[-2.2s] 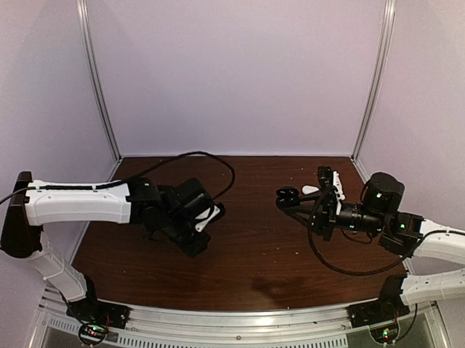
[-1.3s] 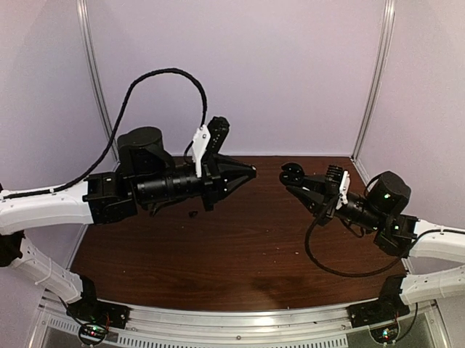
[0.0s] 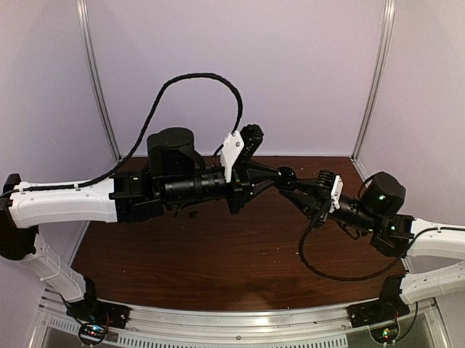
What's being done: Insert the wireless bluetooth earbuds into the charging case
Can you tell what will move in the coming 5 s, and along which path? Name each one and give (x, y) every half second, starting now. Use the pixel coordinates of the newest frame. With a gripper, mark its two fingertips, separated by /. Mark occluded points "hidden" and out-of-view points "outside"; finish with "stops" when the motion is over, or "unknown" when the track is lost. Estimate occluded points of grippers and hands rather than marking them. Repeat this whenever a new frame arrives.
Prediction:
black charging case: (285, 178) (286, 176) (285, 175) (284, 173) (284, 172) (285, 171) (288, 170) (299, 169) (297, 179) (295, 184) (294, 182)
robot's left gripper: (277, 174)/(279, 177) (280, 174)/(282, 177) (282, 171)/(285, 175) (280, 168)/(284, 171) (272, 164)/(283, 168) (268, 162)/(285, 169) (264, 167)/(281, 183) (227, 152)/(242, 162) (196, 190)/(211, 197) (182, 215)/(192, 222) (186, 211)/(194, 217)
robot's right gripper: (280, 189)/(284, 181) (281, 187)/(284, 179) (282, 185)/(286, 177) (282, 182)/(286, 176) (280, 182)/(285, 176) (281, 182)/(285, 176) (282, 180)/(287, 174) (294, 181)/(297, 175) (293, 191)/(295, 184) (292, 195)/(294, 189) (291, 194)/(293, 188)

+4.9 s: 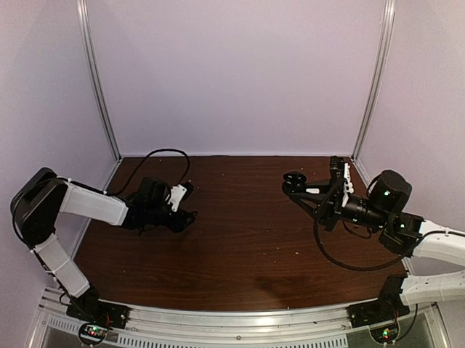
black charging case: (294, 183) (294, 181) (294, 182) (294, 183) (294, 183) (294, 183) (290, 187) (281, 198) (267, 210) (254, 215) (247, 218)
black earbud: (193, 214) (193, 214) (193, 213) (194, 213) (194, 212) (194, 211) (194, 207) (208, 201) (228, 214) (239, 219) (242, 220)
robot's left gripper: (185, 213)/(194, 220) (185, 214)/(193, 219) (189, 212)/(193, 215) (192, 209)/(197, 212) (190, 210)/(195, 213) (191, 212)/(194, 213) (191, 208)/(194, 209) (207, 195)/(209, 197) (221, 214)/(223, 216) (235, 219)/(237, 221) (236, 221)/(239, 223)
robot's right gripper: (291, 194)/(293, 188) (291, 193)/(293, 186) (291, 193)/(293, 187) (291, 194)/(293, 188) (292, 194)/(293, 188) (292, 193)/(294, 187) (288, 197)/(290, 191) (281, 207)/(284, 202) (265, 218)/(268, 212) (254, 224)/(257, 218) (247, 227)/(250, 220)

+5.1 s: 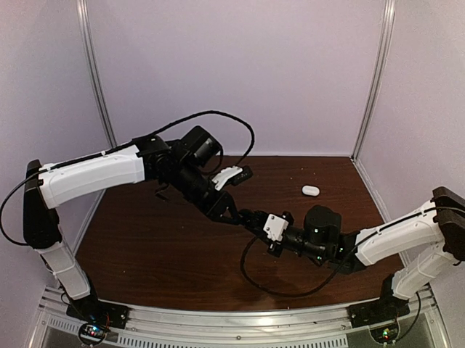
black charging case: (246, 218) (246, 217) (246, 217) (245, 218) (243, 219) (243, 219) (242, 221) (240, 223) (238, 228) stops
robot's left gripper: (236, 221)/(239, 223) (236, 221)/(239, 223) (236, 222)/(238, 224) (235, 223)/(238, 224) (239, 228)/(241, 230) (239, 228)/(241, 230) (235, 229)/(237, 231) (233, 231)/(236, 233) (233, 235)/(235, 236) (231, 234)/(236, 237) (230, 232)/(240, 236)
robot's right gripper: (246, 227)/(249, 221) (247, 226)/(250, 219) (247, 226)/(250, 219) (246, 228)/(249, 221) (245, 227)/(248, 220) (245, 226)/(248, 220) (245, 227)/(247, 220) (243, 230)/(245, 223) (241, 235)/(243, 228) stops

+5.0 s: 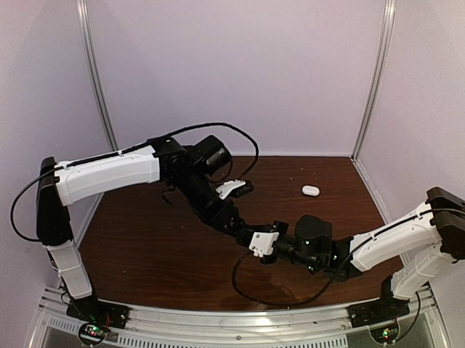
black charging case: (238, 229) (240, 230) (245, 227) (252, 222) (257, 223) (256, 229) stops
robot's left gripper: (230, 232)/(239, 236) (231, 226)/(245, 233) (230, 200)/(246, 212) (203, 176)/(214, 200) (237, 199)/(236, 240) (251, 203)/(250, 239) (254, 206)/(251, 242) (257, 206)/(255, 237) (257, 206)/(257, 234) (249, 198)/(247, 235) (258, 216)/(254, 255)
robot's right gripper: (241, 234)/(243, 227) (242, 233)/(245, 226) (245, 234)/(248, 227) (252, 228)/(254, 220) (257, 236)/(258, 228) (256, 242)/(256, 234) stops

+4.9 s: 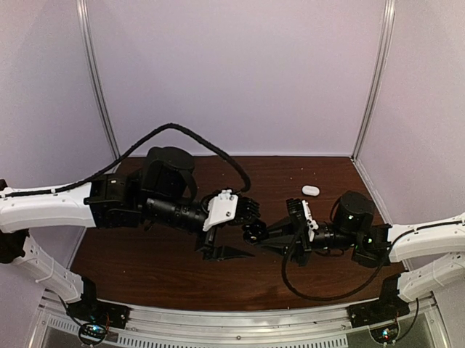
black charging case: (255, 231) (255, 231) (254, 232) (255, 231) (260, 224) (262, 222) (261, 220) (261, 223) (260, 229) (256, 237) (255, 238)
robot's left gripper: (258, 217)/(253, 256) (258, 216)/(256, 251) (261, 218)/(260, 245) (264, 217)/(264, 241) (269, 208)/(272, 233) (269, 207)/(272, 240) (269, 205)/(272, 237) (258, 189)/(263, 223) (261, 208)/(251, 244) (266, 222)/(254, 254) (265, 228)/(257, 247)
robot's right gripper: (255, 244)/(255, 236) (255, 244)/(255, 236) (255, 245)/(254, 237) (255, 246)/(254, 238) (259, 238)/(259, 230) (261, 235)/(261, 227) (260, 233)/(260, 225) (260, 233)/(261, 225) (260, 242)/(260, 235) (255, 248)/(254, 241) (254, 249)/(253, 242)

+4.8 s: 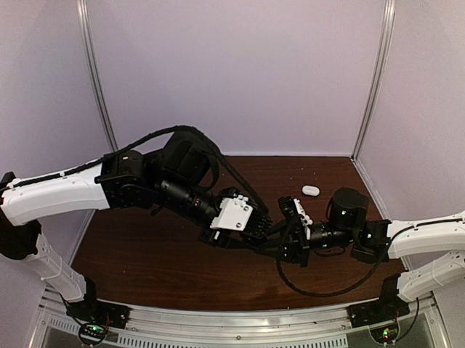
robot's left gripper: (266, 227)/(257, 249) (263, 227)/(257, 243) (260, 231)/(256, 242) (259, 226)/(255, 241) (264, 218)/(257, 244) (260, 214)/(252, 242) (262, 216)/(256, 241) (265, 208)/(263, 231) (261, 216)/(257, 239) (261, 226)/(254, 245) (262, 235)/(256, 248)
robot's right gripper: (254, 249)/(253, 242) (254, 249)/(254, 242) (256, 246)/(255, 239) (256, 244)/(256, 238) (257, 242)/(256, 236) (258, 247)/(256, 240) (258, 247)/(257, 240) (258, 246)/(257, 239) (260, 245)/(259, 238) (255, 256)/(253, 250) (253, 261)/(251, 254)

